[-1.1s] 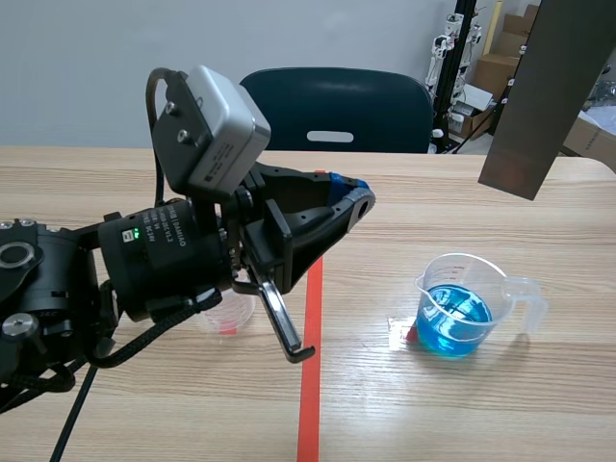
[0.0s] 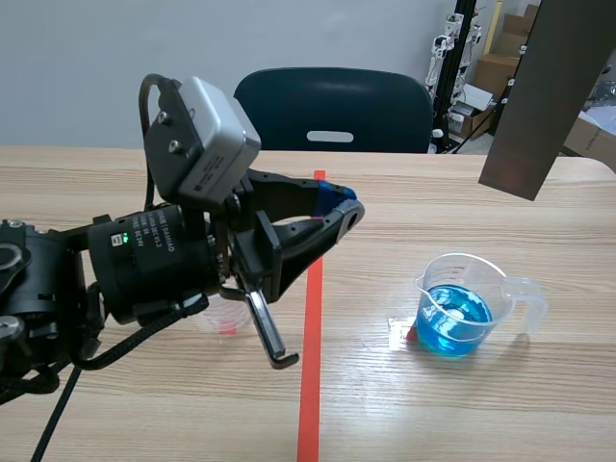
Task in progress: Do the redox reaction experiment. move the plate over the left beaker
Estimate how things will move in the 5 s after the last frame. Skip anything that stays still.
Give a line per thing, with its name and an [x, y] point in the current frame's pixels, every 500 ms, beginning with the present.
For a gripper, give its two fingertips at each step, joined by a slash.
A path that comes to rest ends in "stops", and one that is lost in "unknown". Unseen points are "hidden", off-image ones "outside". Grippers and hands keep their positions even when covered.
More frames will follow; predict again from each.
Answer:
gray metal plate: [549, 87] [550, 87] [533, 93] [462, 93] [371, 85] [283, 77] [200, 71] [162, 75] [150, 77] [148, 78] [144, 79]
left gripper: [354, 194]/[362, 207] [266, 236]/[284, 279] [155, 268]/[178, 341] [44, 292]/[67, 384] outside outside outside outside outside outside outside

